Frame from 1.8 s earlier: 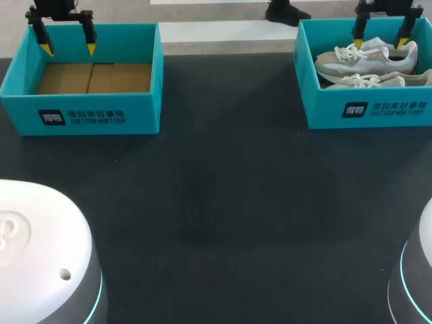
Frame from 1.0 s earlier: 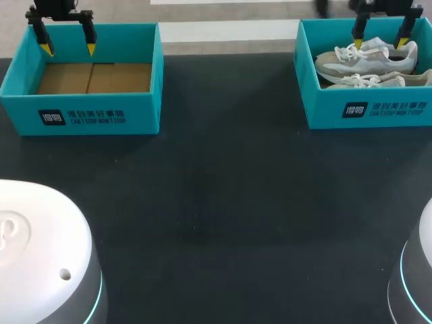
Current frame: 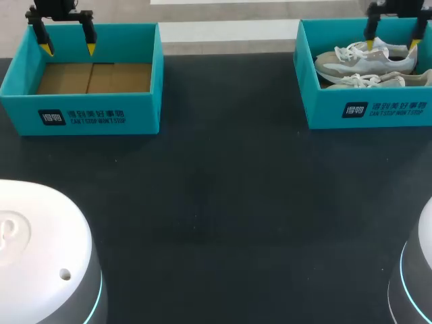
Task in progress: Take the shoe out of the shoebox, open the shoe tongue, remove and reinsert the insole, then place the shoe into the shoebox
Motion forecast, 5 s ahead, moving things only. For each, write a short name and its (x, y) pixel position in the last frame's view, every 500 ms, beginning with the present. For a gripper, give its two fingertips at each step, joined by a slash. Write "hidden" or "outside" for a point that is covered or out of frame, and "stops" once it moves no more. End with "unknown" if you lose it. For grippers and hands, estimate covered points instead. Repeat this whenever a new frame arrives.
white and beige sneaker: (380, 86) (380, 86) (380, 86) (382, 80) (385, 65) (389, 50) (391, 35) (389, 27) (374, 40) (343, 76) (327, 103)
robot's right gripper: (369, 53)/(404, 52) (404, 63)/outside (408, 77)/outside (412, 86)/outside (427, 89)/(431, 89) outside outside outside outside (408, 76)/(412, 76) (392, 107)/(396, 107)

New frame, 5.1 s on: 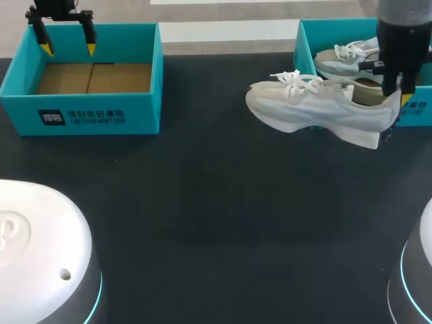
white and beige sneaker: (324, 108) (322, 111) (282, 153) (242, 194) (224, 211) (211, 223) (208, 225) stops
black insole with white logo: hidden hidden hidden (240, 202) (230, 210) (218, 220) (215, 223) stops
robot's right gripper: (392, 108)/(396, 107) (390, 111)/(394, 110) (334, 151)/(338, 151) (305, 185)/(309, 185) (283, 202)/(287, 201) (270, 206)/(273, 205) (266, 210)/(271, 208) (248, 206)/(273, 195) (250, 195)/(284, 172) (247, 204)/(275, 175) (254, 219)/(265, 179)

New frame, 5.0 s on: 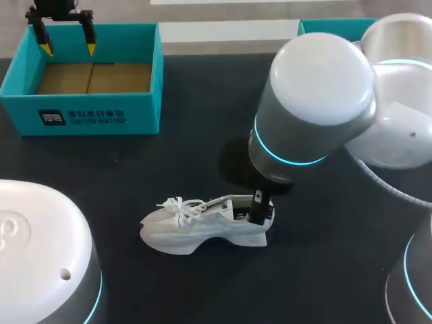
robot's right gripper: (254, 219)/(265, 179) (265, 223)/(259, 181) (267, 225)/(260, 186) (268, 227)/(262, 187) (283, 220)/(279, 184) (295, 226)/(289, 192) (297, 232)/(294, 198) (295, 234)/(295, 199) (292, 231)/(293, 197) (271, 235)/(273, 200) (254, 240)/(256, 205)

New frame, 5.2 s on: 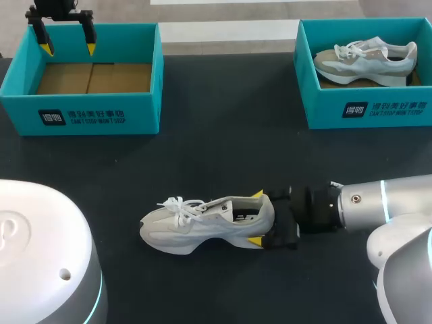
robot's left gripper: (55, 56)/(90, 56) (55, 56)/(90, 56) (55, 56)/(90, 56) (55, 56)/(90, 56) (89, 80)/(126, 75) (93, 86)/(130, 81) (106, 96)/(144, 91) (133, 149)/(173, 143) (158, 185)/(199, 182) (183, 201)/(223, 200) (202, 205)/(241, 206)
robot's right gripper: (249, 241)/(250, 207) (242, 243)/(244, 210) stops

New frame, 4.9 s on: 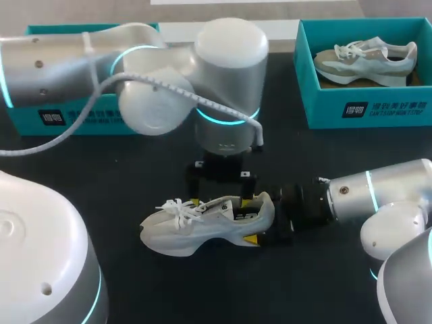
robot's left gripper: (199, 205)/(238, 205) (199, 211)/(237, 213) (189, 214)/(226, 216) (194, 211)/(207, 211) (182, 214)/(184, 214) (157, 221)/(159, 221) (138, 231)/(165, 226) (144, 208)/(185, 210) (167, 170)/(204, 185) (212, 161)/(230, 181) (236, 193)/(236, 194)

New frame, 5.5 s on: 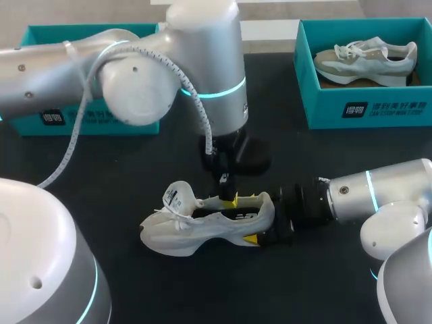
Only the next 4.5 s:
robot's left gripper: (231, 207)/(231, 208) (235, 203)/(234, 204) (229, 212)/(229, 213) (229, 229)/(229, 230) (228, 229)/(228, 229) (226, 229)/(225, 236) (226, 227)/(224, 240) (227, 229)/(225, 238) (224, 231)/(224, 232) (220, 222)/(220, 223)

